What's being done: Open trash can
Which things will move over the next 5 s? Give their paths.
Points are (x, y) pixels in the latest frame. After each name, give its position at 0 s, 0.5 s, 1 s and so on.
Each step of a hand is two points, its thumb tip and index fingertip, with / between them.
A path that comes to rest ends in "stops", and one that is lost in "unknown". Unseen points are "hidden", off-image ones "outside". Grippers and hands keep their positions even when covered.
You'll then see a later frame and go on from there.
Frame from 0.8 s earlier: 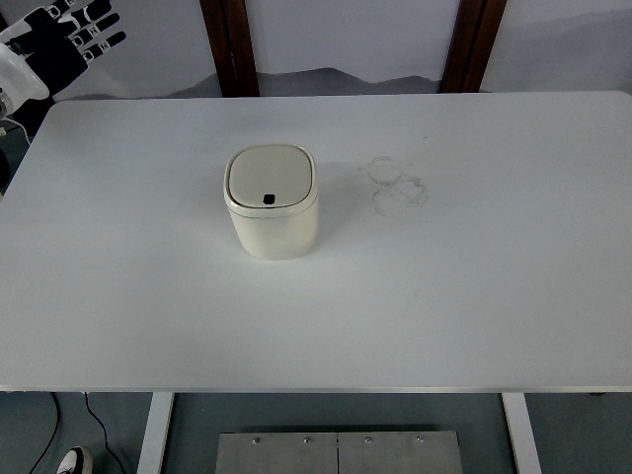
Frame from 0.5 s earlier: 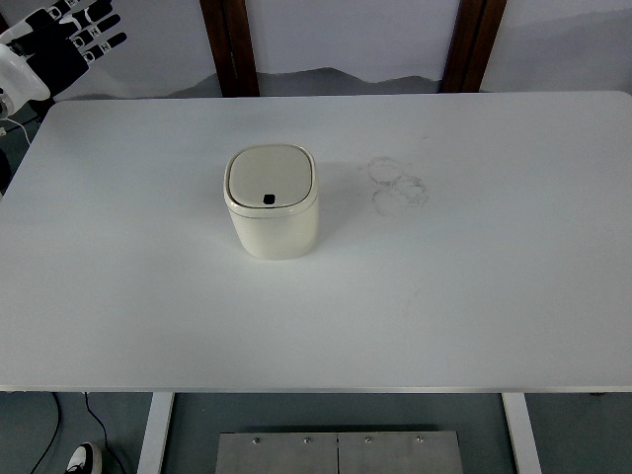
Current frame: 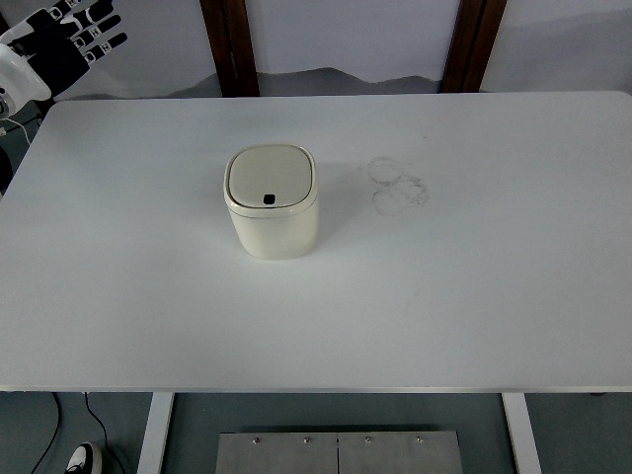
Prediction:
black and white robot hand: (109, 5)/(97, 0) (113, 6)/(101, 0) (113, 2)/(102, 0) outside (323, 64)/(322, 3) (317, 100)/(325, 40) (316, 155)/(334, 97) (305, 196)/(328, 139) (285, 209)/(309, 153) (278, 211)/(299, 156) (276, 218)/(296, 165)

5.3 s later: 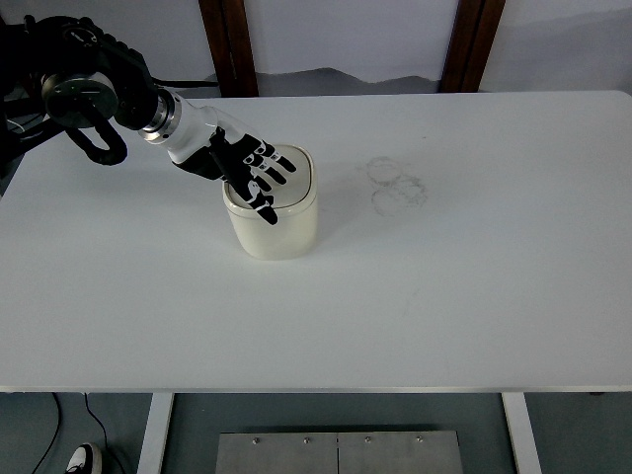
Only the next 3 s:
cream trash can lid: (270, 177) (266, 149) (266, 122) stops
black and white robot hand: (275, 222)/(294, 170) (292, 176)/(314, 118) (293, 107)/(312, 45) outside outside outside outside

